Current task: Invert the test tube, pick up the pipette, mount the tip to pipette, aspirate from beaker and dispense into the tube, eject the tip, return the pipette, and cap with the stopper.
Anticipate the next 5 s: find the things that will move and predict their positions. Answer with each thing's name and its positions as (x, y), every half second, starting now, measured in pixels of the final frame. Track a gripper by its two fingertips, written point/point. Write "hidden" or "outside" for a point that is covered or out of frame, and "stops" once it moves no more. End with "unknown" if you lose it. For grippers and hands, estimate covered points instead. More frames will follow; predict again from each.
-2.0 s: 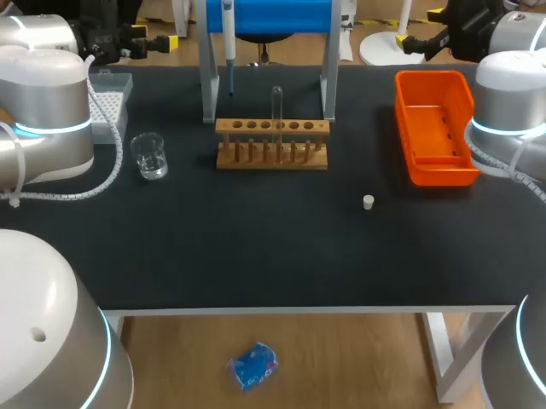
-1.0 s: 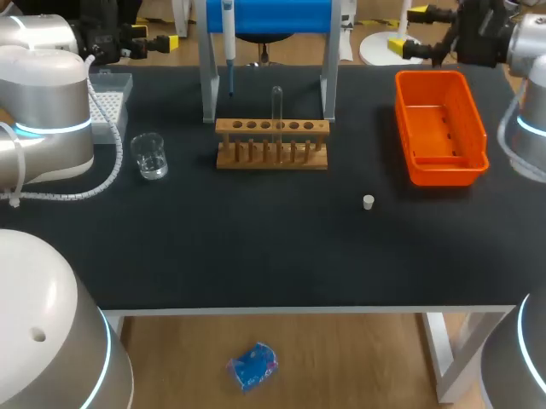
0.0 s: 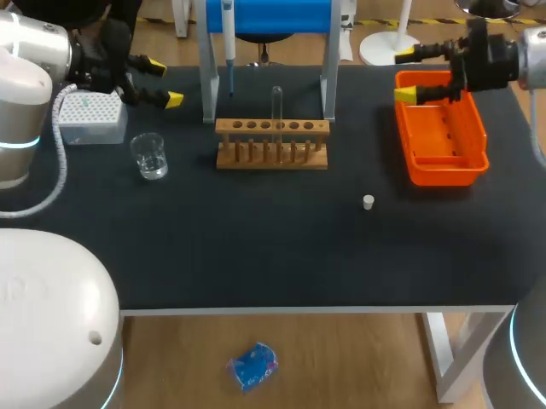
clear glass test tube: (276, 124) (276, 124) (276, 124) (276, 124) (276, 124) (276, 124) (276, 124) (276, 124) (277, 121) (278, 118) (279, 111)
robot's left gripper: (166, 72)/(181, 97) (175, 77)/(183, 106) (183, 81)/(189, 110) (197, 87)/(200, 117) stops
robot's right gripper: (391, 94)/(390, 63) (365, 112)/(359, 79) (353, 118)/(347, 90) (321, 123)/(318, 96) (301, 120)/(297, 92) (280, 121)/(277, 93) (267, 113)/(265, 100) (264, 110)/(263, 104) (265, 108)/(264, 102) (266, 104)/(265, 98) (267, 96)/(267, 89)

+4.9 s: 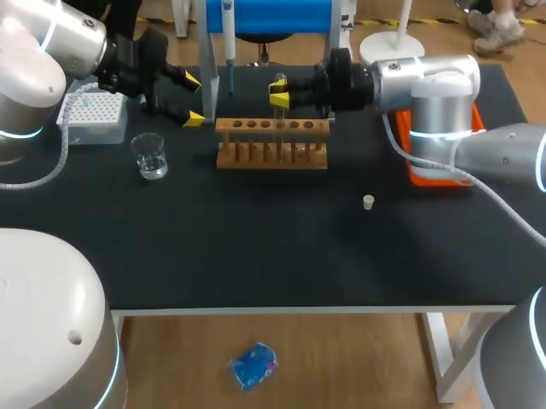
clear glass test tube: (279, 112) (281, 107) (282, 99) (289, 103) (295, 107) (301, 108) (301, 112) (300, 118) (295, 120) (284, 123) (276, 127)
robot's left gripper: (199, 89)/(203, 119) (199, 89)/(203, 119) (199, 89)/(203, 119) (206, 75)/(207, 111) (206, 77)/(207, 122) (226, 88)/(220, 137) (231, 99)/(226, 145) (237, 110)/(233, 144) (248, 123)/(251, 157) (274, 130)/(272, 161) (284, 131)/(280, 162)
robot's right gripper: (267, 98)/(266, 91) (269, 91)/(268, 85) (271, 82)/(270, 74) (278, 75)/(277, 70) (285, 72)/(283, 72) (287, 71)/(285, 75) (286, 77)/(286, 84) (282, 87)/(283, 95) (280, 87)/(281, 95) (268, 92)/(269, 100) (260, 98)/(261, 106)

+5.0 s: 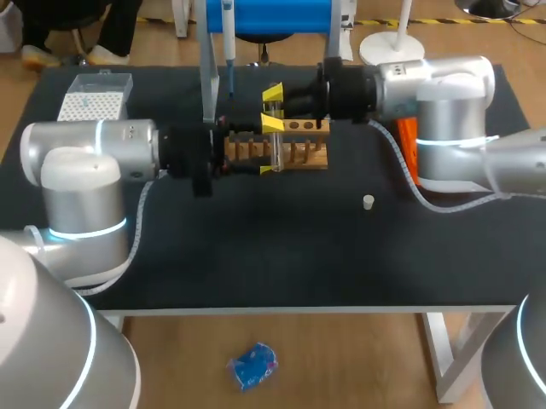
clear glass test tube: (276, 127) (274, 128) (273, 128) (263, 121) (253, 123) (248, 110) (262, 102) (271, 96) (273, 92) (277, 91) (280, 91)
robot's left gripper: (284, 131)/(280, 162) (286, 139)/(284, 156) (287, 142)/(286, 151) (280, 135)/(280, 143) (266, 116)/(266, 127) (263, 105)/(262, 117) (275, 85)/(275, 96) (286, 75)/(287, 84) (290, 64)/(290, 72) (296, 60)/(296, 68) (296, 64)/(296, 72)
robot's right gripper: (260, 98)/(261, 106) (257, 99)/(257, 107) (256, 99)/(256, 107) (259, 92)/(261, 112) (288, 83)/(292, 99) (302, 99)/(303, 92) (317, 129)/(315, 104) (330, 137)/(320, 102) (341, 141)/(334, 109) (336, 146)/(330, 115) (331, 146)/(325, 116)

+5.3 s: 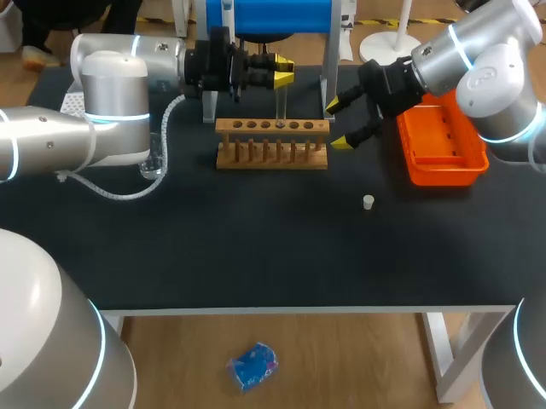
clear glass test tube: (282, 90) (279, 91) (279, 92) (281, 95) (281, 99) (281, 104) (279, 110) (279, 114) stops
robot's left gripper: (294, 66)/(294, 74) (291, 68)/(291, 75) (293, 69)/(292, 77) (292, 72)/(292, 79) (293, 77)/(293, 84) (293, 84)/(292, 90) (291, 91)/(290, 97) (290, 94)/(289, 101) (290, 97)/(289, 103) (280, 82)/(279, 107) (247, 75)/(250, 102)

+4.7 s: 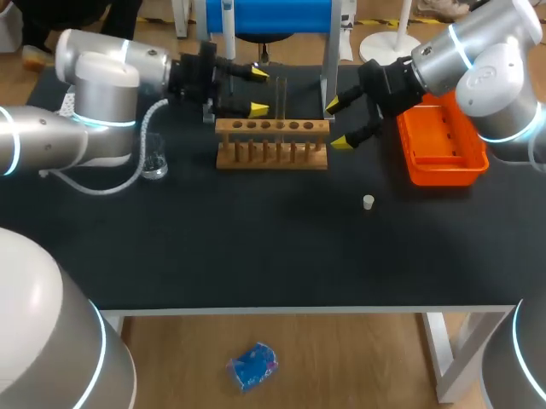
robot's left gripper: (269, 79)/(269, 107) (232, 77)/(238, 102) (204, 80)/(219, 102) (191, 86)/(214, 106) (150, 90)/(171, 110) (132, 91)/(151, 112) (132, 92)/(151, 112) (129, 93)/(148, 113) (107, 100)/(125, 120) (101, 98)/(119, 119) (82, 94)/(100, 114)
robot's right gripper: (331, 146)/(325, 116) (331, 146)/(325, 116) (331, 146)/(325, 116) (329, 143)/(324, 111) (328, 151)/(325, 117) (340, 168)/(332, 135) (339, 189)/(326, 154) (342, 209)/(330, 173) stops

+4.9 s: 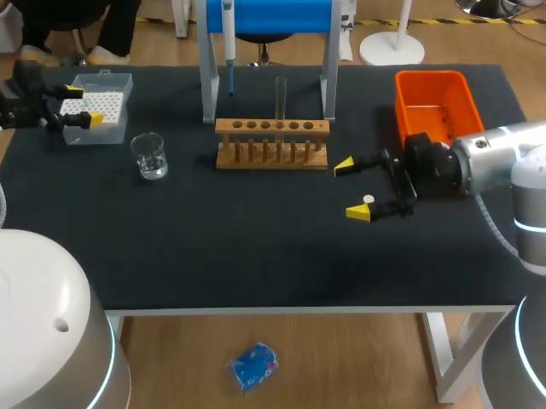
clear plastic pipette tip: (88, 111) (88, 111) (88, 111) (88, 111) (88, 111) (88, 110) (87, 110) (87, 109) (86, 104) (84, 99) (82, 92)
robot's left gripper: (85, 94)/(102, 115) (84, 96)/(102, 112) (77, 88)/(95, 104) (82, 92)/(94, 102) (85, 96)/(93, 103) (87, 98)/(92, 103) (89, 99)/(90, 101) (87, 97)/(89, 99) (86, 94)/(88, 96) (83, 88)/(85, 90) (82, 81)/(84, 82)

